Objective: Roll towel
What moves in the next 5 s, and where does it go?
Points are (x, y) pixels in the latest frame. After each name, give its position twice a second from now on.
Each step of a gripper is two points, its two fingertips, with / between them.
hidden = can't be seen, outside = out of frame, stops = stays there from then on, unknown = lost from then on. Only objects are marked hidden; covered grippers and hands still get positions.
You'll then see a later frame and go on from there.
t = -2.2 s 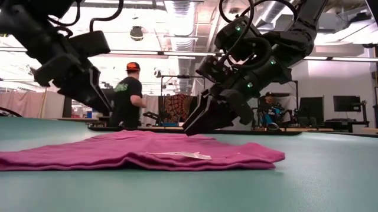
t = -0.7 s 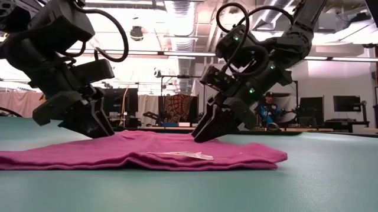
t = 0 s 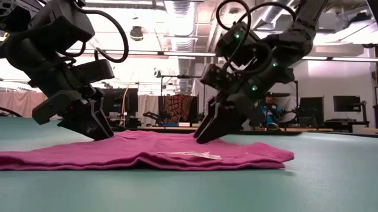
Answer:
pink towel: (149, 151) (151, 151) (154, 151) (154, 151) (155, 150) (152, 148) (165, 137) (182, 124) (197, 112) (196, 99) (195, 98)
robot's left gripper: (99, 145)/(94, 151) (97, 146)/(92, 153) (98, 145)/(93, 152) (102, 143)/(97, 150) (100, 144)/(95, 151) (96, 149)/(95, 150) (114, 133)/(114, 133) (150, 94)/(150, 94) (163, 84)/(163, 84) (168, 69)/(168, 69) (171, 58)/(171, 58)
robot's right gripper: (193, 149)/(191, 143) (206, 161)/(202, 156) (201, 125)/(198, 123) (203, 148)/(201, 143) (213, 159)/(212, 156) (211, 158)/(211, 156) (201, 119)/(201, 119) (206, 98)/(206, 98) (212, 80)/(212, 80) (216, 71)/(217, 71) (215, 63)/(215, 63)

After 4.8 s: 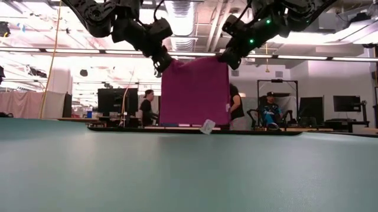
pink towel: (196, 92) (193, 108) (190, 110) (201, 117) (201, 133) (199, 140) (199, 140) (198, 141) (191, 144) stops
robot's left gripper: (168, 58)/(168, 58) (164, 80)/(164, 80) (148, 85)/(148, 85) (131, 104)/(130, 106) (119, 108)/(111, 113) (142, 89)/(141, 90) (140, 92)/(138, 93) (133, 105)/(131, 106) (149, 94)/(147, 94) (147, 109)/(147, 110) (119, 123)/(119, 122)
robot's right gripper: (217, 62)/(218, 62) (209, 80)/(209, 80) (207, 80)/(207, 80) (233, 90)/(230, 90) (262, 84)/(243, 90) (242, 91)/(238, 94) (255, 116)/(246, 117) (239, 105)/(228, 103) (232, 179)/(222, 165) (241, 127)/(230, 117) (248, 129)/(238, 120)

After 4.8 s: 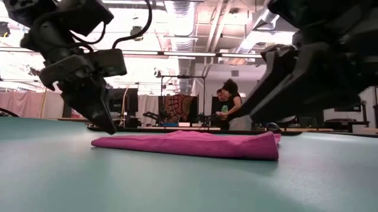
pink towel: (189, 145) (189, 145) (189, 145) (190, 145) (193, 145) (195, 143) (188, 143) (186, 143) (186, 143) (185, 143) (177, 138)
robot's left gripper: (115, 130)/(114, 130) (119, 122)/(119, 120) (120, 131)/(122, 125) (117, 139)/(118, 132) (115, 137)/(115, 134) (115, 114)/(115, 114) (101, 112)/(101, 112) (104, 112)/(104, 112) (108, 111)/(108, 111) (109, 109)/(109, 109) (107, 92)/(107, 92)
robot's right gripper: (248, 129)/(238, 120) (252, 130)/(240, 121) (253, 130)/(242, 121) (253, 130)/(242, 122) (253, 130)/(242, 122) (253, 130)/(243, 122) (289, 133)/(265, 125) (283, 143)/(262, 134) (294, 168)/(270, 153) (283, 171)/(272, 162) (253, 133)/(253, 133)

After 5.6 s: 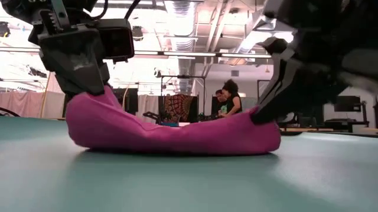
pink towel: (168, 132) (162, 125) (158, 130) (156, 143) (155, 148) (155, 148) (155, 148) (156, 149) (158, 150) (159, 151) (168, 151)
robot's left gripper: (103, 92)/(103, 92) (98, 98)/(98, 98) (77, 92)/(77, 92) (40, 52)/(40, 52) (44, 31)/(44, 31) (83, 131)/(83, 131) (69, 114)/(69, 114) (78, 122)/(78, 122) (77, 135)/(77, 135) (84, 138)/(84, 138) (97, 124)/(97, 124)
robot's right gripper: (247, 130)/(247, 129) (242, 131)/(242, 131) (246, 132)/(246, 131) (248, 132)/(247, 131) (248, 132)/(248, 132) (259, 132)/(259, 132) (259, 132)/(259, 132) (258, 132)/(258, 132) (259, 132)/(258, 132) (283, 134)/(281, 133) (301, 139)/(298, 137)

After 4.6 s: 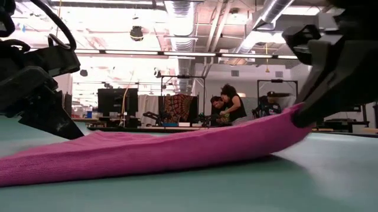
pink towel: (159, 151) (168, 151) (169, 151) (171, 151) (170, 151) (171, 151) (172, 151) stops
robot's left gripper: (85, 138)/(85, 138) (102, 116)/(102, 116) (98, 142)/(98, 142) (97, 147)/(97, 147) (104, 141)/(104, 141) (117, 136)/(117, 136) (122, 137)/(122, 137) (120, 139)/(120, 139) stops
robot's right gripper: (291, 135)/(288, 133) (298, 138)/(295, 137) (296, 139)/(293, 137) (333, 158)/(305, 144) (328, 64)/(289, 63) (206, 41)/(188, 53) (102, 56)/(114, 63) outside/(38, 102) (35, 135)/(69, 117) (47, 153)/(75, 135) (52, 160)/(79, 141)

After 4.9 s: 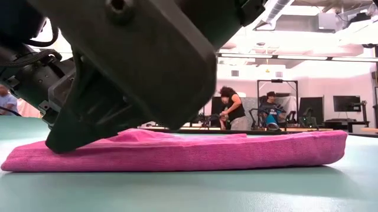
robot's left gripper: (119, 139)/(119, 139) (119, 139)/(119, 139) (119, 139)/(119, 139) (119, 139)/(119, 139) (116, 120)/(116, 120) (122, 84)/(122, 84) (117, 140)/(117, 140) (108, 152)/(108, 152) (99, 157)/(99, 157) stops
robot's right gripper: (47, 153)/(75, 136) (63, 170)/(84, 153) (70, 163)/(71, 162) (60, 164)/(65, 159) (63, 177)/(72, 168) (72, 181)/(80, 172) (72, 186)/(79, 175) (74, 203)/(92, 161) outside/(274, 158) (305, 204)/(277, 162) (302, 197)/(285, 168)

